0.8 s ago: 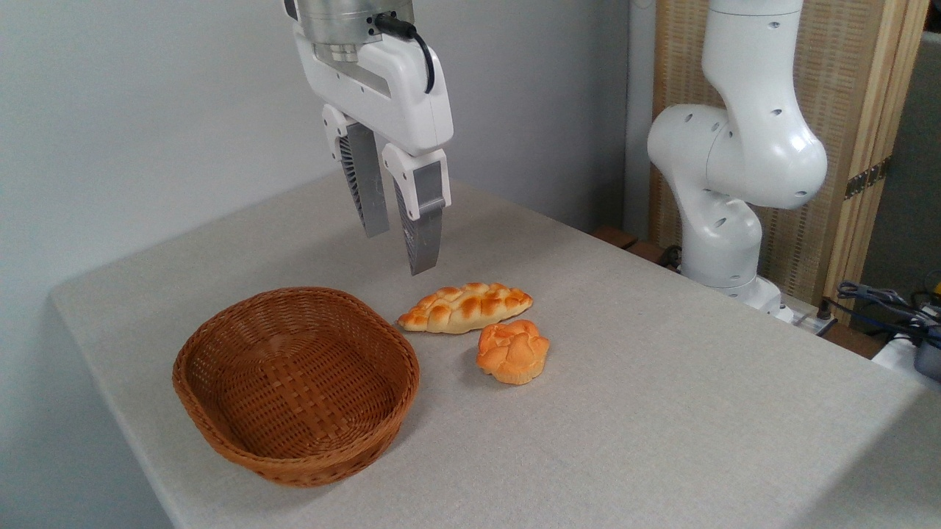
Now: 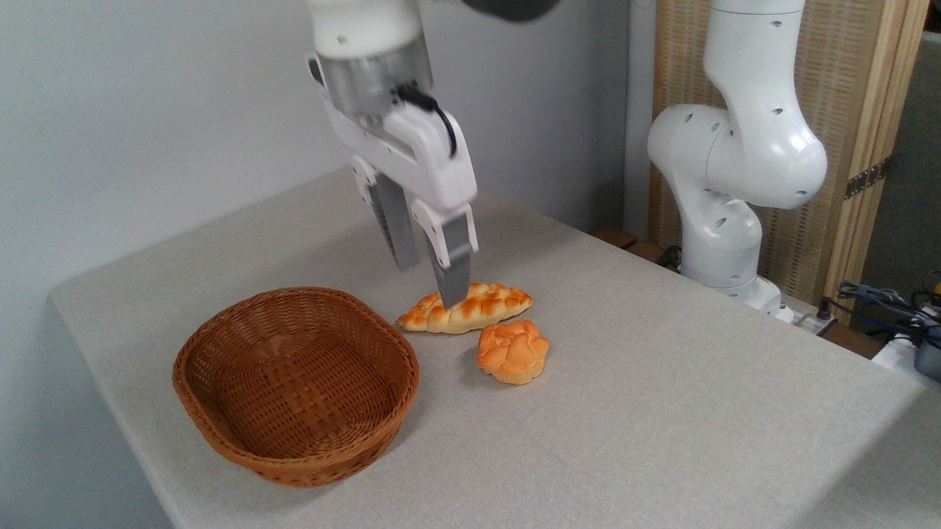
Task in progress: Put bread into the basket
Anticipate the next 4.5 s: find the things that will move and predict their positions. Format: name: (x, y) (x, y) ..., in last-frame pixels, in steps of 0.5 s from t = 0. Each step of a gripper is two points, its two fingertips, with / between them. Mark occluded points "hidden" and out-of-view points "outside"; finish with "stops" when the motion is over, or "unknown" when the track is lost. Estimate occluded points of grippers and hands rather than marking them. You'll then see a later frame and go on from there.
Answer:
round orange bread bun: (513, 353) (513, 353) (513, 353) (497, 342) (457, 315) (385, 316) (348, 358) (318, 394) (315, 405) (312, 416)
white robot gripper with gray fingers: (454, 304)/(407, 267) (483, 326)/(443, 293) (512, 347)/(480, 318) (512, 348)/(486, 323) (470, 317)/(448, 295) (400, 314)/(384, 294) (361, 359)/(350, 337) (337, 383)/(327, 359) (373, 324)/(347, 294) (410, 264)/(366, 229)

